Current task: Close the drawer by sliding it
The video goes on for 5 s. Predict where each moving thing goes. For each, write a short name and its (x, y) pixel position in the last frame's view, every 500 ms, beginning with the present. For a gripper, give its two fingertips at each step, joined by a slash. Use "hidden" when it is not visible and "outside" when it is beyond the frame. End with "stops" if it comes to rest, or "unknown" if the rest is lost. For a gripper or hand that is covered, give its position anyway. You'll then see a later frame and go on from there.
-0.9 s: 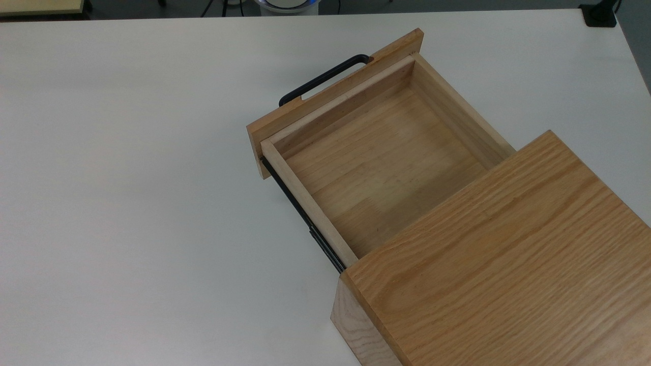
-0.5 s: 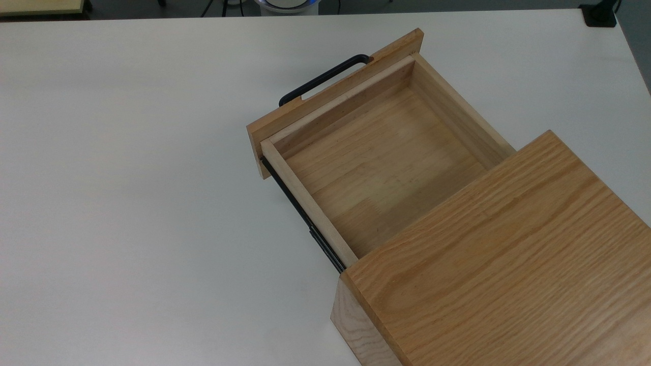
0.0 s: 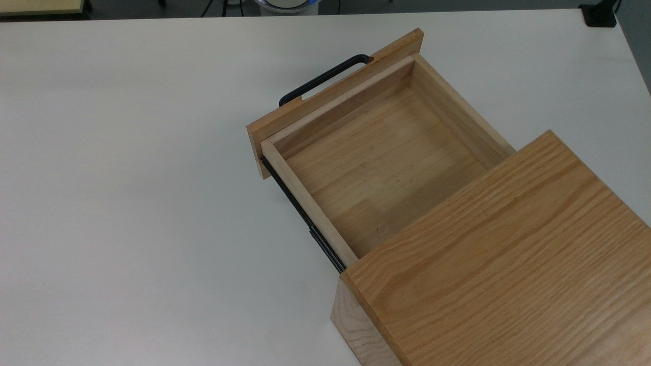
wooden drawer with black handle: (390, 167) (390, 167) (390, 167) (392, 171) (420, 202) (459, 248) (486, 278) (501, 296) stops
gripper: outside outside (272, 46)/(307, 36) (309, 87)/(310, 86) (330, 122)/(331, 122) (364, 161)/(364, 161) (385, 193)/(385, 193) (402, 209)/(402, 210) (381, 202)/(383, 203) (311, 77)/(352, 100) outside

